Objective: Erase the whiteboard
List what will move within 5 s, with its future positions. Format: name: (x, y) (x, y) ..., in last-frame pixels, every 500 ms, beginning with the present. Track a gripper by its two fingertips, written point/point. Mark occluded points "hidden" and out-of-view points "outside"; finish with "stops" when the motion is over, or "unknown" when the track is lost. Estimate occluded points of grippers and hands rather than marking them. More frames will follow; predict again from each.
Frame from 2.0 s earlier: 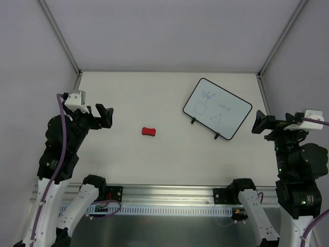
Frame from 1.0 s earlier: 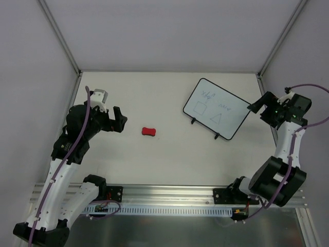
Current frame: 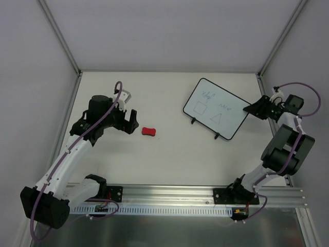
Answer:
robot's left gripper: (123, 115)/(138, 124) (130, 116)/(144, 126) (141, 123)/(152, 134) (147, 122)/(152, 135) (148, 122)/(151, 134) (149, 124)/(152, 134) (149, 122)/(152, 133) (150, 124)/(152, 136) (150, 125)/(152, 135) stops
robot's right gripper: (244, 109)/(247, 110) (243, 111)/(243, 111) (242, 114)/(242, 114) (242, 115)/(243, 115) stops

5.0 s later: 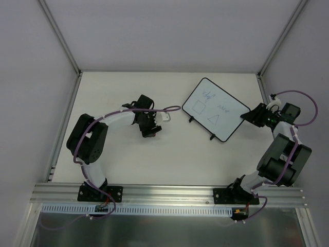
red eraser: (149, 132) (151, 129) (169, 97) (194, 93) (197, 98) (203, 103) (200, 103) (189, 101) (201, 105) (202, 105) (194, 101)
robot's left gripper: (150, 127)/(152, 136) (151, 129)/(153, 134) (167, 97)/(171, 101) (192, 91)/(195, 94) (194, 95)/(198, 97) (204, 102)/(208, 104) (196, 106)/(200, 108) (185, 101)/(190, 101) (201, 104)/(206, 105) (201, 103)/(206, 104) (191, 99)/(196, 99)

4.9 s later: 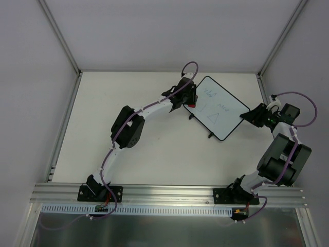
red eraser: (192, 101) (202, 105) (205, 107) (197, 107) (196, 105) (183, 99) (187, 98) (206, 88) (206, 95) (206, 94) (206, 91)
robot's left gripper: (191, 99)/(196, 100) (200, 101)/(204, 102) (206, 107)/(211, 107) (195, 105)/(199, 105) (193, 104)/(197, 103) (181, 100)/(185, 97) (186, 98)/(190, 96) (203, 85)/(208, 85) (205, 91)/(209, 94) (204, 91)/(208, 94) (204, 87)/(208, 89)
robot's right gripper: (241, 115)/(243, 116) (242, 115)/(243, 116) (242, 114)/(244, 116) (241, 114)/(243, 116) (241, 114)/(242, 116) (241, 115)/(242, 116) (240, 115)/(242, 116) (239, 114)/(243, 117) (240, 113)/(249, 118) (246, 97)/(255, 101) (238, 99)/(246, 103)

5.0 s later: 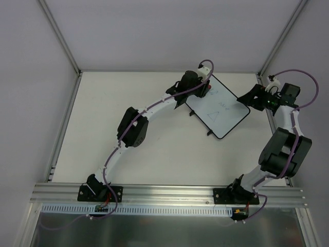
red eraser: (206, 91) (206, 90) (210, 91) (217, 95) (206, 94) (202, 92) (211, 91) (197, 108) (174, 126) (163, 124) (158, 128)
black-framed whiteboard: (217, 106) (217, 106) (217, 106) (216, 105) (216, 105) (216, 105) (216, 105) (216, 105) (216, 106) (212, 108) (201, 113)
robot's left gripper: (204, 87)/(208, 89) (204, 86)/(208, 88) (208, 87)/(211, 90) (219, 95)/(222, 97) (204, 92)/(208, 93) (200, 89)/(204, 90) (209, 89)/(213, 91) (195, 104)/(199, 106) (172, 121)/(176, 122) (161, 121)/(166, 123) (154, 125)/(159, 127)
robot's right gripper: (238, 99)/(246, 103) (237, 103)/(241, 104) (236, 103)/(237, 103) (236, 104)/(237, 104) (236, 104)/(237, 104) (235, 104)/(236, 104) (236, 104)/(236, 104) (235, 105)/(236, 105) (235, 105)/(236, 105) (233, 108)/(233, 108) (219, 112)/(219, 112)

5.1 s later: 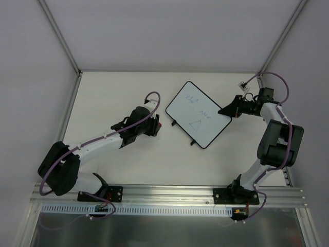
red eraser: (157, 129) (155, 137) (154, 138) (154, 138) (154, 138) (154, 138) (155, 138) (161, 128) (178, 102) (187, 98) (188, 95)
robot's left gripper: (154, 126)/(158, 127) (152, 134)/(158, 136) (147, 137)/(158, 140) (149, 134)/(157, 136) (149, 133)/(158, 136) (150, 135)/(157, 138) (152, 136)/(157, 137) (158, 123)/(163, 124) (175, 99)/(180, 101) (184, 95)/(188, 97) (186, 91)/(189, 93)
robot's right gripper: (218, 112)/(219, 112) (215, 118)/(216, 118) (214, 122)/(215, 122) (216, 122)/(220, 122) (222, 117)/(230, 117) (227, 113)/(237, 113) (225, 115)/(236, 117) (223, 118)/(230, 119) (223, 119)/(224, 119) stops

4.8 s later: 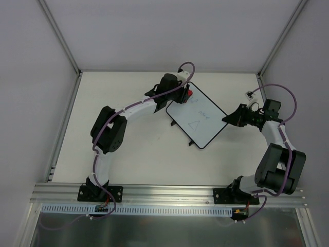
red eraser: (187, 97) (189, 92) (195, 99) (193, 100) (187, 97) (201, 115) (210, 127) (195, 110) (198, 123) (193, 125) (186, 120)
robot's left gripper: (184, 94)/(188, 96) (187, 91)/(191, 93) (199, 100)/(202, 102) (184, 97)/(188, 98) (185, 97)/(189, 98) (205, 112)/(209, 114) (208, 127)/(211, 129) (192, 109)/(196, 110) (195, 120)/(199, 121) (193, 126)/(197, 126) (183, 119)/(187, 119)

